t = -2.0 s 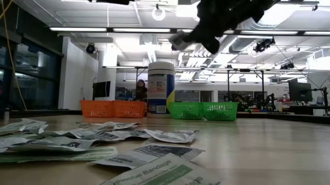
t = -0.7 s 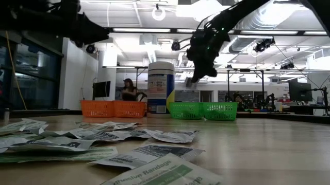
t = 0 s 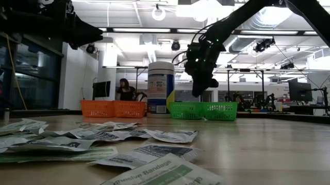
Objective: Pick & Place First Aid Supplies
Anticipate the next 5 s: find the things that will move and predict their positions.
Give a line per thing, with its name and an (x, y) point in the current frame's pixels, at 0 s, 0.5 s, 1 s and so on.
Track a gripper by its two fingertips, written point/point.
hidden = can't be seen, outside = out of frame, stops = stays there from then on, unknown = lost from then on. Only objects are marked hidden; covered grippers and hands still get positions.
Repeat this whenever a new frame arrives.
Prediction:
small white packet: (122, 125) (122, 125) (122, 125) (122, 125) (122, 125) (122, 125) (121, 125) (121, 124) (120, 124) (130, 99) (128, 109)
wrapped adhesive bandage: (96, 125) (96, 125) (96, 125) (96, 125) (96, 125) (96, 125) (95, 125) (94, 125) (93, 124) (107, 102) (103, 110)
robot's left gripper: (102, 29)/(102, 23) (102, 28)/(100, 22) (106, 46)/(103, 38) (117, 70)/(118, 60) (126, 100)/(133, 90) (120, 102)/(129, 99) (108, 124)/(119, 124) (105, 129)/(110, 129) (113, 121)/(113, 121) (127, 91)/(127, 91) (120, 106)/(120, 106)
robot's right gripper: (194, 95)/(196, 96) (195, 76)/(199, 79) (202, 50)/(203, 53) (222, 45)/(222, 49) (241, 38)/(239, 44) (248, 34)/(245, 41) (250, 31)/(247, 39) (251, 31)/(247, 38) (251, 31)/(247, 39) (244, 25)/(240, 33) (243, 25)/(240, 33)

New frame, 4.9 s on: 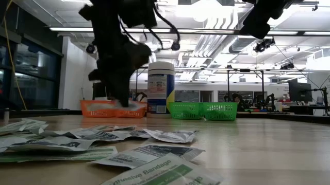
small white packet: (129, 106) (125, 123) (128, 123) (135, 119) (158, 95) (187, 48) (197, 29) (200, 26) (201, 26) (202, 36) (202, 52)
wrapped adhesive bandage: (104, 107) (100, 124) (101, 124) stops
robot's left gripper: (125, 98)/(125, 98) (121, 116)/(124, 115) (124, 116)/(130, 114) (130, 114)/(131, 114) (152, 92)/(152, 92) (185, 40)/(185, 40) (195, 18)/(195, 18) (198, 15)/(198, 15) (198, 15)/(198, 15) (191, 13)/(196, 13) (147, 2)/(150, 4)
robot's right gripper: (243, 25)/(240, 33) (243, 25)/(240, 33) (243, 25)/(240, 33) (243, 25)/(240, 33) (240, 31)/(237, 39) (224, 26)/(221, 34) (211, 16)/(210, 28) (201, 23)/(201, 32) (202, 26)/(202, 26) (205, 32)/(205, 32) (204, 51)/(204, 51)

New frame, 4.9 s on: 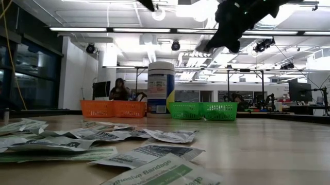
small white packet: (204, 47) (195, 73) (193, 88) (192, 100) hidden hidden hidden hidden hidden hidden hidden
robot's left gripper: (151, 1)/(155, 3) (128, 20)/(131, 21) (123, 33)/(124, 31) (120, 37)/(120, 35) (120, 37)/(119, 34) (115, 57)/(111, 53) (102, 77)/(92, 70) (105, 98)/(101, 90) (108, 108)/(102, 100) (93, 126)/(87, 124) (90, 131)/(85, 134)
robot's right gripper: (206, 48)/(206, 48) (196, 73)/(196, 73) (192, 92)/(192, 92) (192, 95)/(194, 96) (193, 85)/(196, 88) (200, 66)/(203, 69) (212, 50)/(213, 53) (213, 38)/(214, 42) (219, 44)/(219, 48) (224, 49)/(223, 53) (230, 43)/(229, 48)

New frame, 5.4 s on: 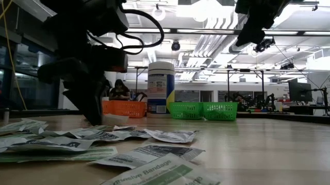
wrapped adhesive bandage: (107, 120) (146, 89) (170, 48) (193, 7) (194, 8) (200, 15) (217, 64) (219, 93) (219, 104) (221, 105) hidden
robot's left gripper: (90, 131)/(89, 131) (139, 86)/(139, 86) (195, 6)/(195, 6) outside outside outside outside (131, 18)/(131, 18) (126, 35)/(125, 35) (127, 33)/(126, 33) (123, 40)/(121, 40)
robot's right gripper: (238, 40)/(236, 46) (234, 18)/(228, 24) (224, 5)/(217, 9) outside/(206, 0) outside (207, 9)/(207, 9) (222, 60)/(222, 60) (221, 89)/(221, 89) (221, 99)/(221, 99) (222, 97)/(223, 98) (223, 78)/(224, 82)

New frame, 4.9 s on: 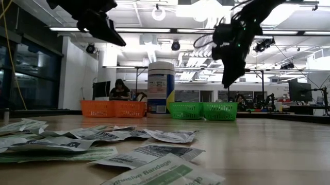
wrapped adhesive bandage: (97, 129) (97, 129) (97, 129) (97, 129) (97, 129) (96, 131) (95, 131) (96, 131) (106, 127) (130, 116) (160, 99)
small flat sachet: (125, 128) (125, 128) (125, 128) (125, 128) (125, 128) (122, 129) (120, 129) (115, 129) (121, 121) (143, 102) (169, 81)
robot's left gripper: (126, 37)/(124, 37) (118, 48)/(114, 45) (111, 54)/(102, 51) (129, 74)/(109, 74) (149, 101)/(120, 108) (142, 111)/(112, 117) (123, 133)/(98, 136) (102, 136)/(101, 136) (128, 108)/(127, 108) (149, 81)/(149, 81) (173, 76)/(173, 76)
robot's right gripper: (223, 85)/(225, 89) (221, 58)/(223, 62) (221, 47)/(221, 53) (223, 42)/(220, 49) (225, 43)/(222, 49) (225, 42)/(222, 49) (225, 42)/(221, 49) (225, 42)/(221, 49) (225, 42)/(221, 49) (225, 40)/(221, 48) (219, 59)/(217, 70)

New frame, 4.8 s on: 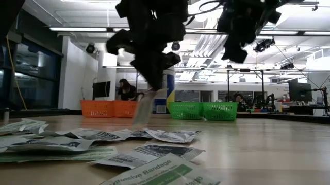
wrapped adhesive bandage: (144, 109) (185, 82) (200, 66) (203, 65) (207, 70) (215, 77) (225, 80) (229, 74) (226, 85) (224, 96) (223, 101)
small flat sachet: (156, 91) (187, 66) (199, 50) (201, 49) (202, 46) (200, 76) (195, 124) stops
robot's left gripper: (159, 82)/(159, 82) (190, 58)/(190, 58) (202, 42)/(202, 42) (205, 40)/(205, 40) (207, 38)/(207, 38) (195, 41)/(194, 41) (174, 54)/(171, 54) (168, 68)/(165, 67) (163, 65)/(161, 65) (154, 66)/(151, 66) (158, 61)/(156, 60)
robot's right gripper: (224, 47)/(221, 59) (209, 61)/(208, 72) (204, 63)/(205, 70) (203, 71)/(204, 73) (205, 73)/(205, 73) (221, 90)/(221, 90) (228, 85)/(228, 85) (230, 79)/(230, 79) (230, 87)/(230, 87) (225, 99)/(225, 99) (222, 96)/(226, 100)

